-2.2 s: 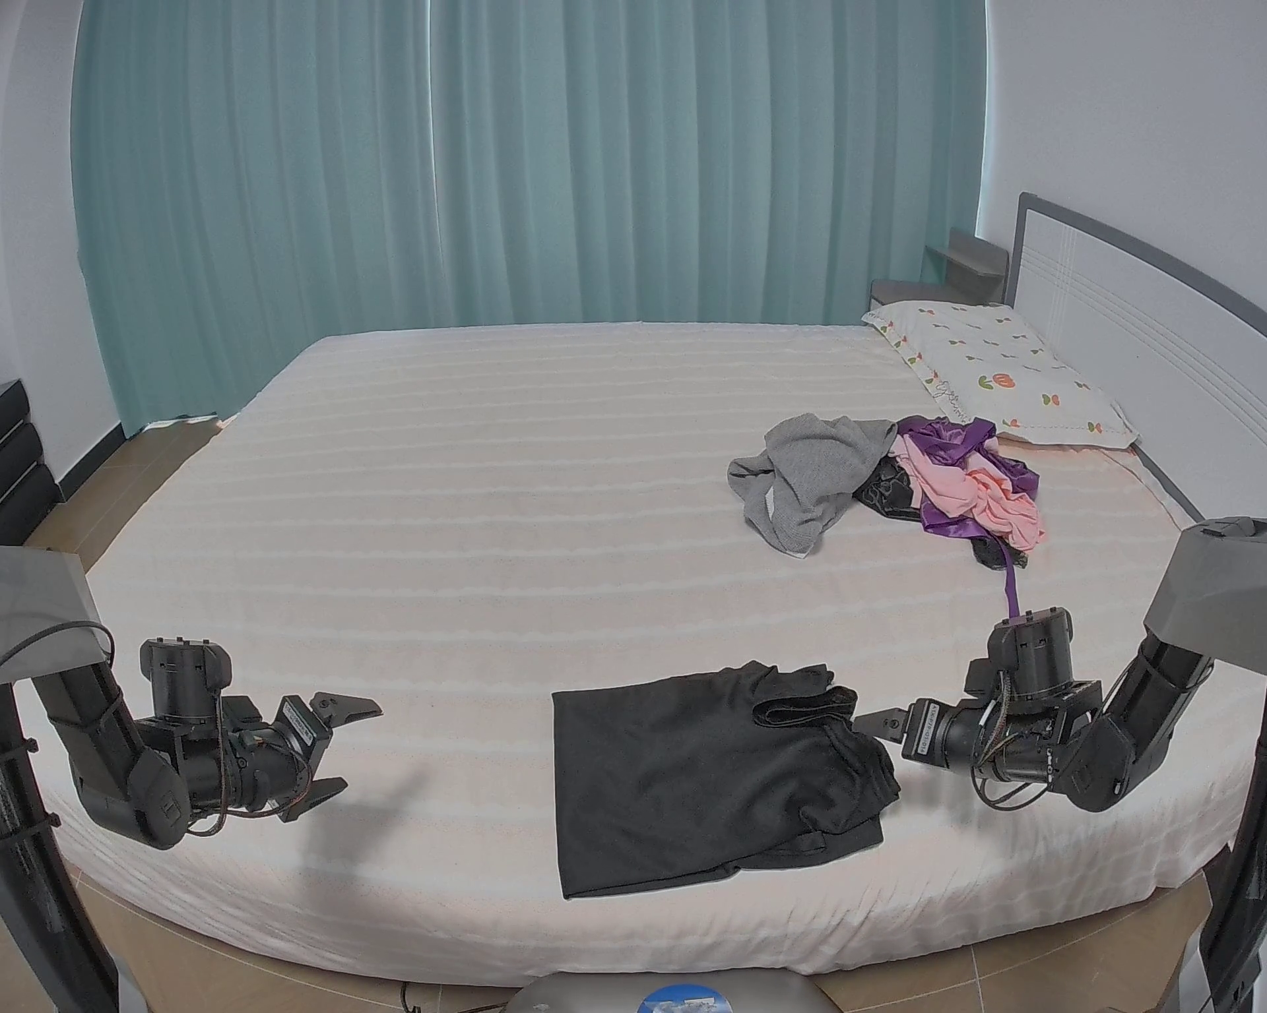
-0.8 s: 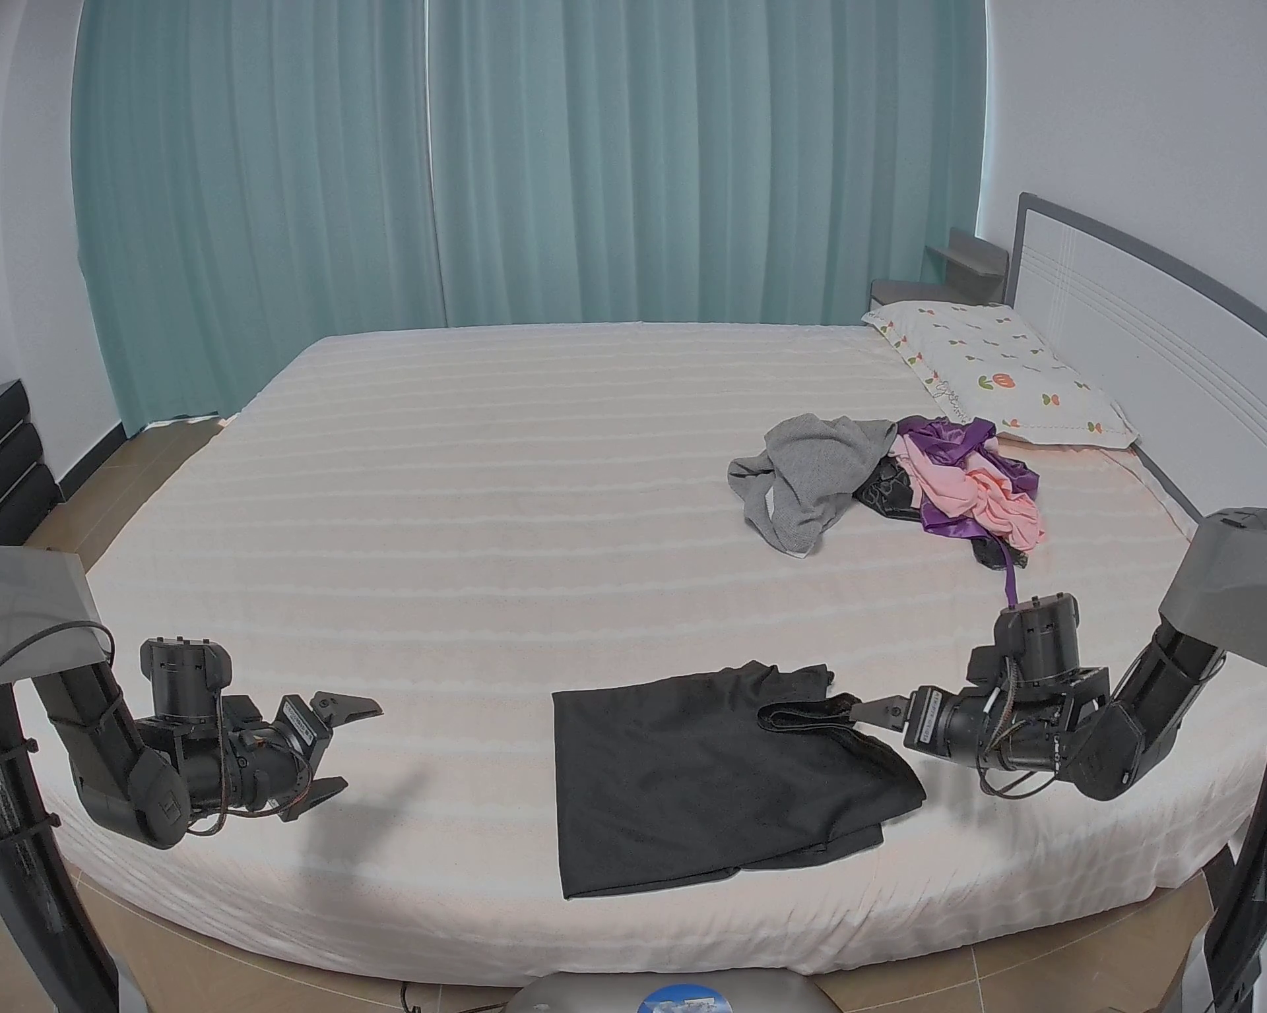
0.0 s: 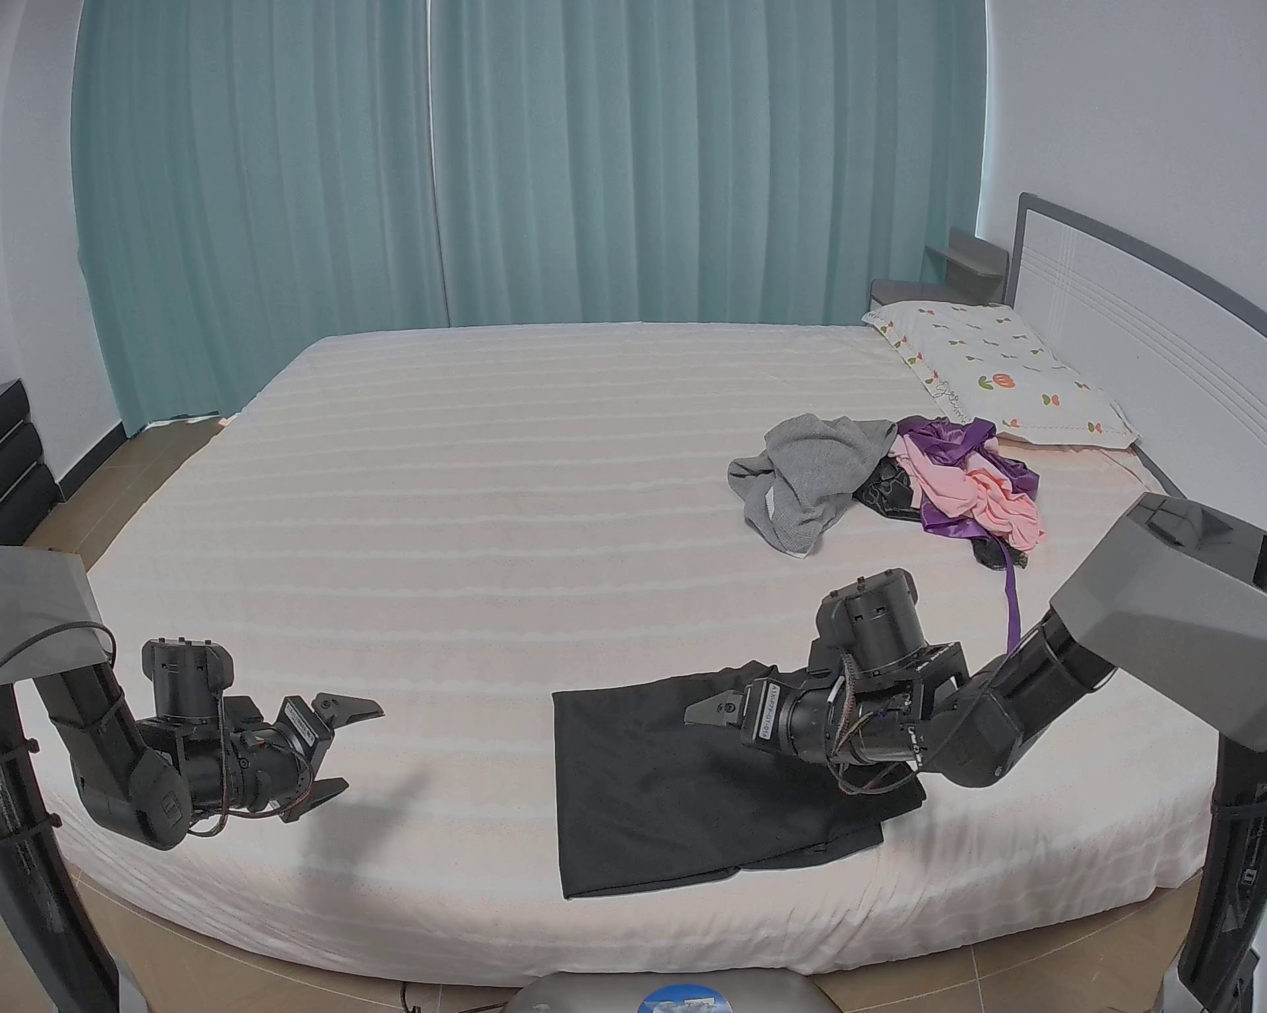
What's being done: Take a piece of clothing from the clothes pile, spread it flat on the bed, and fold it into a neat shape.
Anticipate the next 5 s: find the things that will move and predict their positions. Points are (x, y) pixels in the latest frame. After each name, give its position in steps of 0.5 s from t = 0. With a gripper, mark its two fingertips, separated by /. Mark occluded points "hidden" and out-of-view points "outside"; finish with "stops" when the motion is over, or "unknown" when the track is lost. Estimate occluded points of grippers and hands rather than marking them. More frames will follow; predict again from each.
black trousers: (719, 776) (721, 774) (724, 772) (725, 772) (725, 772) (726, 772) (726, 772) (700, 775) (673, 779) (651, 782) (651, 782)
robot's left gripper: (345, 782)/(378, 712) (346, 783)/(379, 712) (346, 783)/(380, 712) (345, 783)/(379, 713) (347, 784)/(382, 714) (347, 784)/(386, 715) (386, 767)/(433, 705) (415, 774)/(467, 713) (448, 759)/(504, 699) (462, 703)/(522, 647) (475, 711)/(528, 673)
robot's right gripper: (695, 715)/(776, 741) (713, 673)/(787, 704) (799, 619)/(863, 659) (802, 621)/(863, 660) (833, 655)/(841, 660) (861, 653)/(864, 655) (839, 643)/(890, 679) (847, 669)/(908, 710) (849, 693)/(907, 732) (832, 703)/(891, 741) (825, 701)/(884, 739)

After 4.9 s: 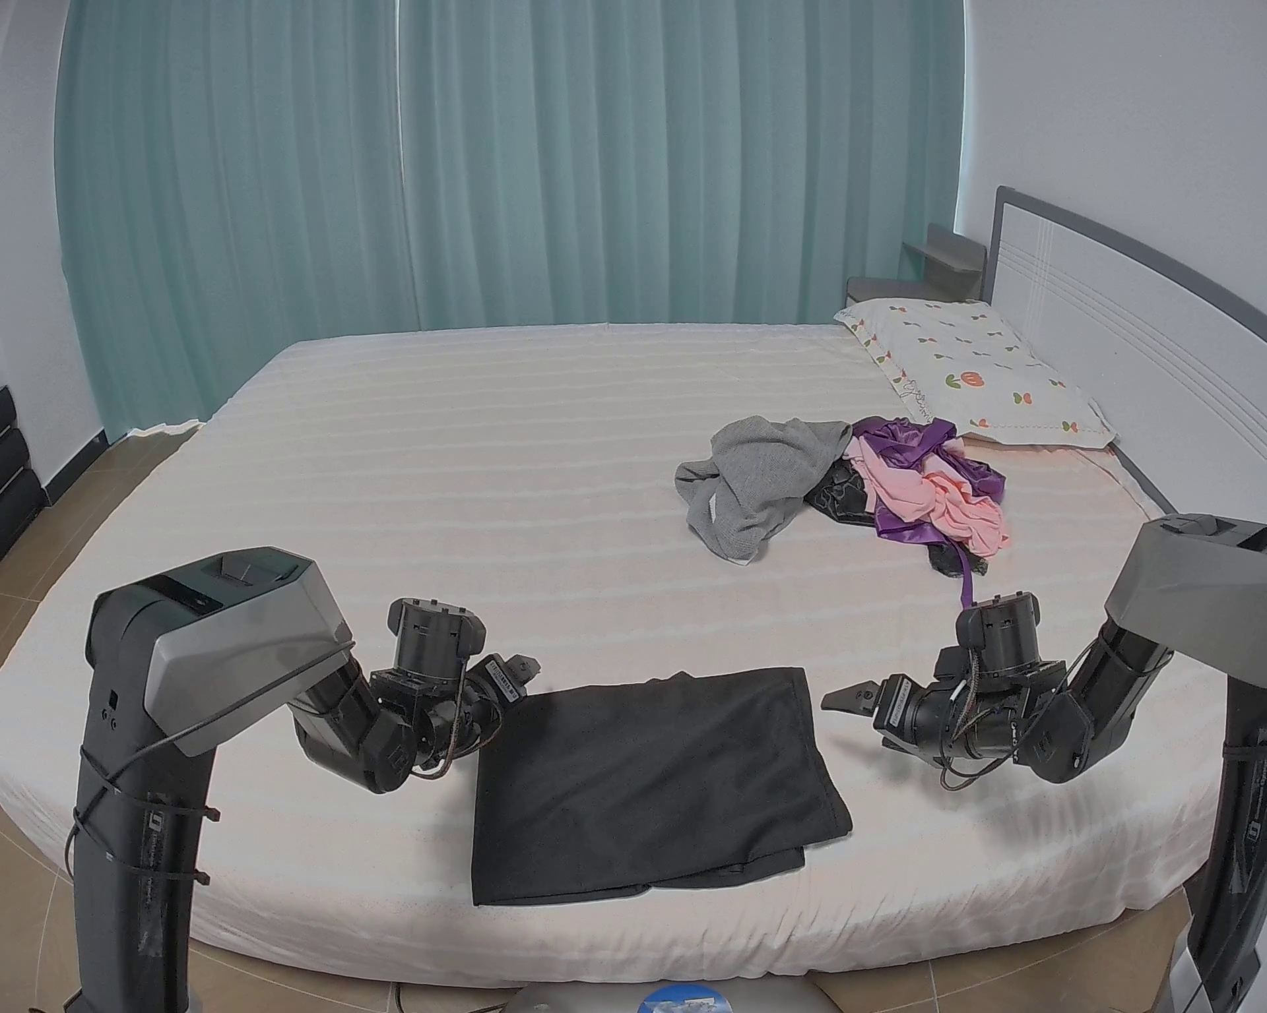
robot's left gripper: (467, 715)/(531, 668) (491, 685)/(495, 682) (484, 686)/(487, 683) (483, 685)/(487, 682) (477, 684)/(481, 680) (462, 683)/(465, 680) (462, 685)/(465, 682) (439, 710)/(495, 655) stops
robot's right gripper: (826, 703)/(885, 741) (804, 671)/(864, 711) (761, 647)/(819, 688) (773, 670)/(781, 675) (779, 669)/(782, 671) (773, 670)/(776, 672) (766, 668)/(770, 671) (758, 658)/(822, 696) (785, 776)/(859, 806) (819, 817)/(823, 819) (831, 828)/(836, 830)

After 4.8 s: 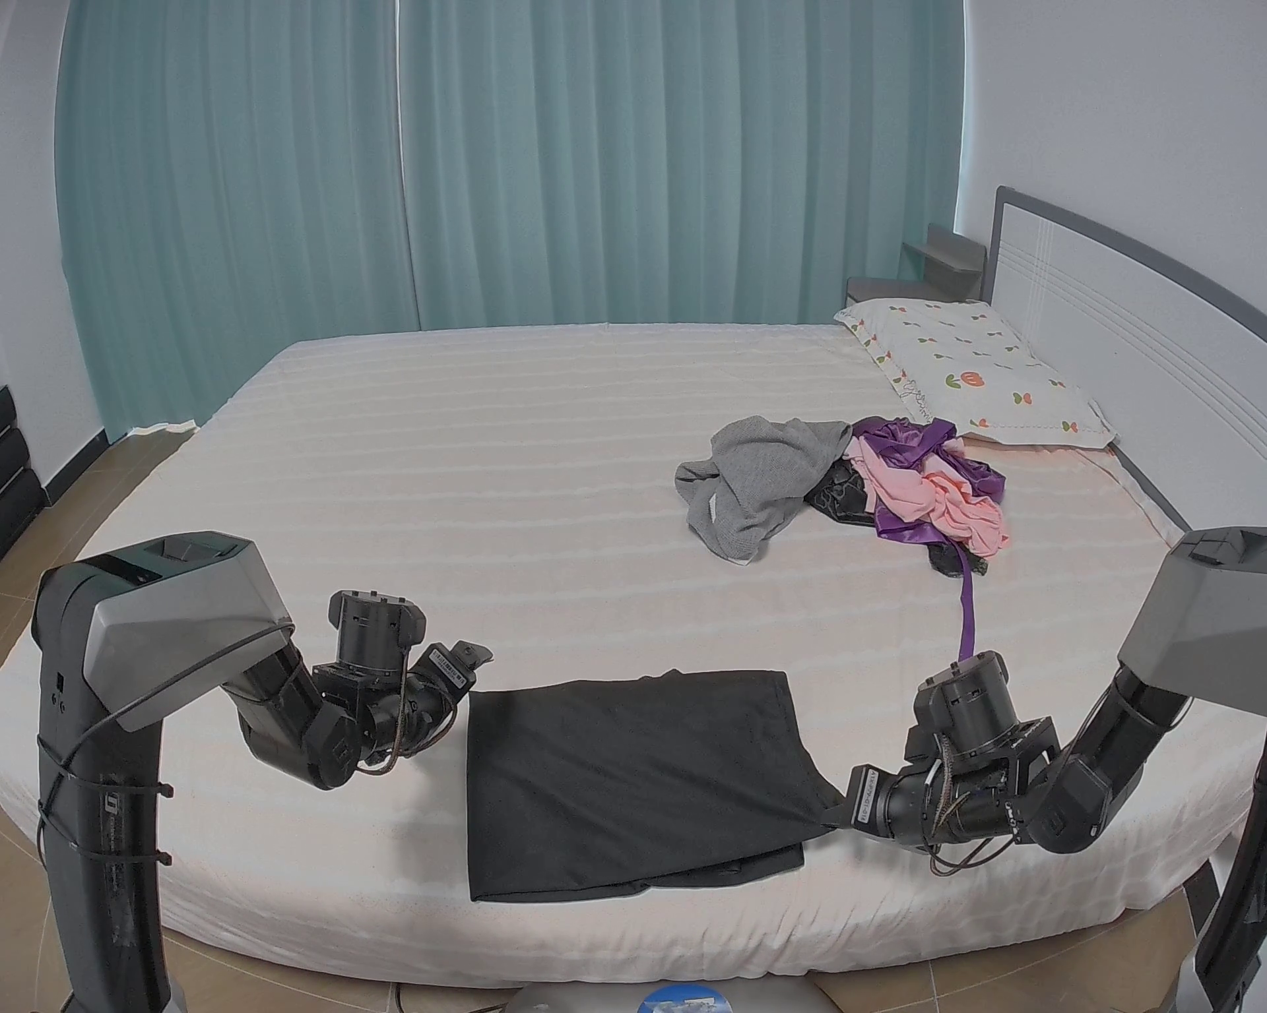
robot's left gripper: (434, 719)/(486, 658) (434, 719)/(486, 658) (434, 719)/(486, 657) (434, 719)/(486, 658) (435, 719)/(487, 657) (435, 719)/(487, 658) (435, 720)/(487, 659) (448, 757)/(504, 700) (461, 796)/(534, 761) (476, 790)/(538, 762) (502, 771)/(506, 769)
robot's right gripper: (827, 819)/(832, 820) (810, 831)/(856, 842) (772, 681)/(840, 718) (746, 658)/(805, 699) (780, 674)/(783, 676) (789, 665)/(792, 667) (774, 647)/(807, 673) (804, 653)/(863, 700) (838, 650)/(889, 707) (836, 662)/(888, 718) (839, 663)/(890, 720)

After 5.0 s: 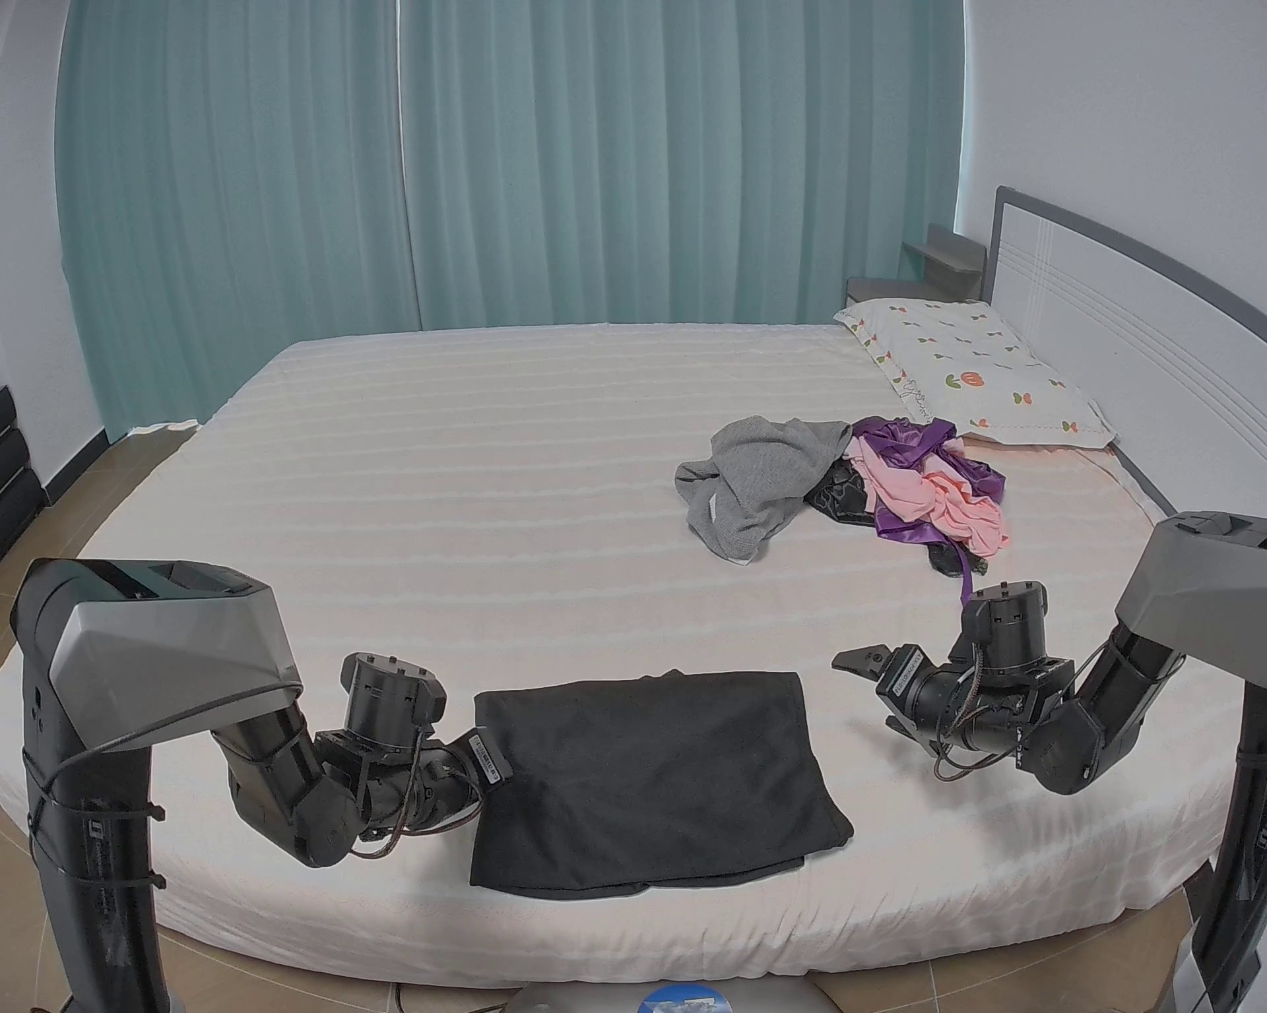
black trousers: (651, 782) (651, 782) (656, 781) (664, 780) (664, 782) (661, 785) (663, 789) (666, 796) stops
robot's left gripper: (502, 771)/(506, 769) (504, 766)/(508, 763) (502, 764)/(506, 762) (497, 759)/(501, 757) (491, 753)/(495, 751) (487, 752)/(491, 750) (486, 767)/(490, 765) (487, 783)/(503, 773) (457, 791)/(528, 746) (411, 740)/(479, 684) (290, 663)/(359, 593)
robot's right gripper: (839, 663)/(890, 720) (841, 666)/(892, 723) (841, 670)/(893, 727) (841, 671)/(892, 728) (841, 674)/(892, 731) (840, 676)/(891, 732) (840, 678)/(891, 734) (840, 678)/(891, 734) (838, 686)/(891, 741) (855, 677)/(916, 723) (951, 641)/(1017, 669)

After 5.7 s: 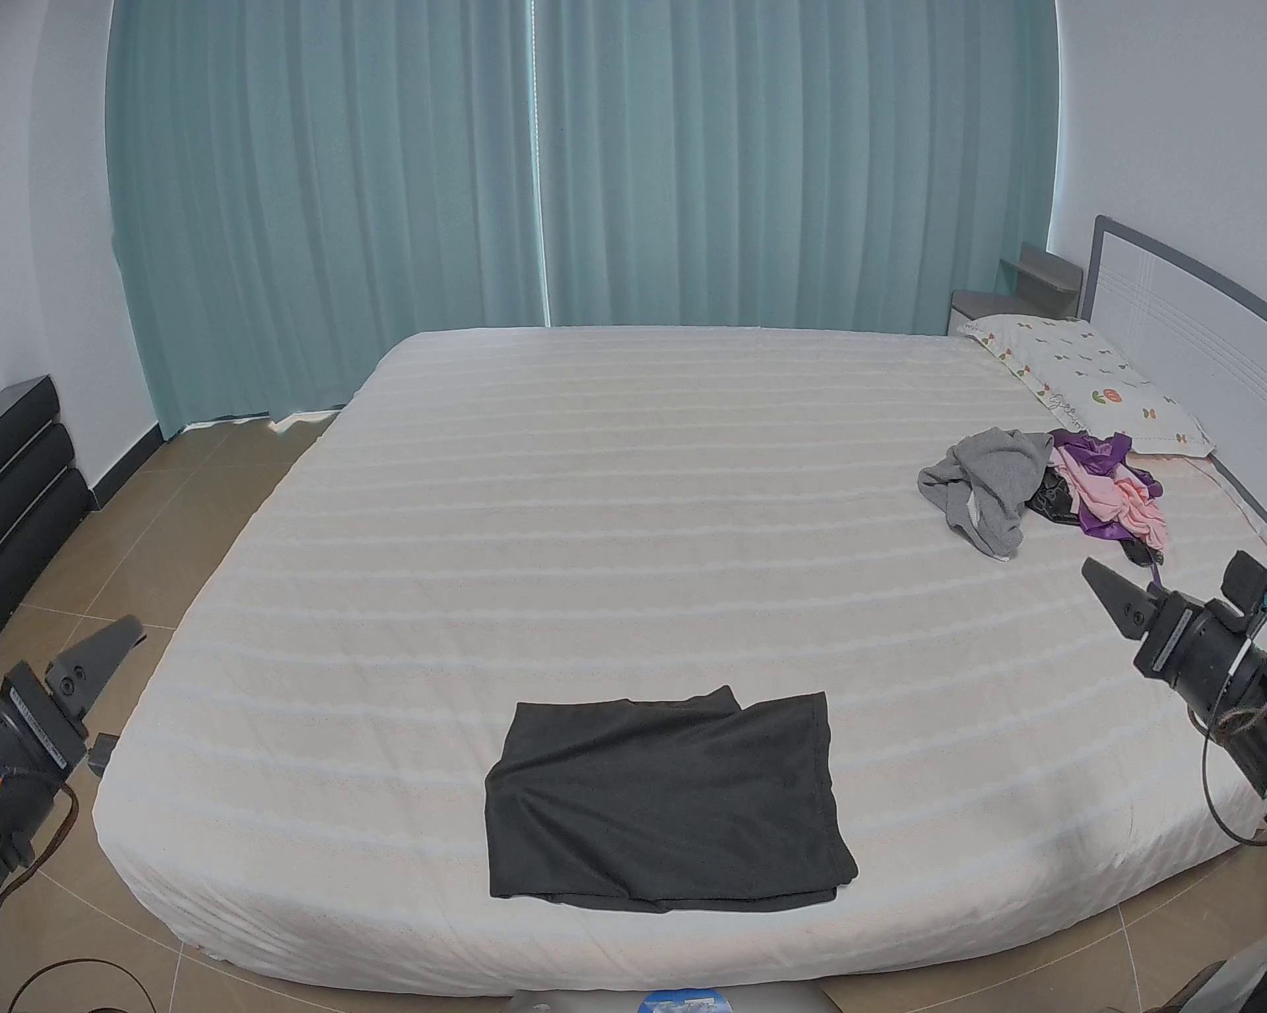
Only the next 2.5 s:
robot's left gripper: (89, 693)/(137, 629) (43, 735)/(85, 695) outside/(4, 775) outside/(19, 819) (28, 818)/(112, 864) (53, 839)/(138, 882)
robot's right gripper: (1089, 565)/(1151, 589) (1191, 684)/(1245, 676) (1251, 761)/outside (1250, 827)/outside (1212, 831)/outside (1186, 856)/(1255, 810)

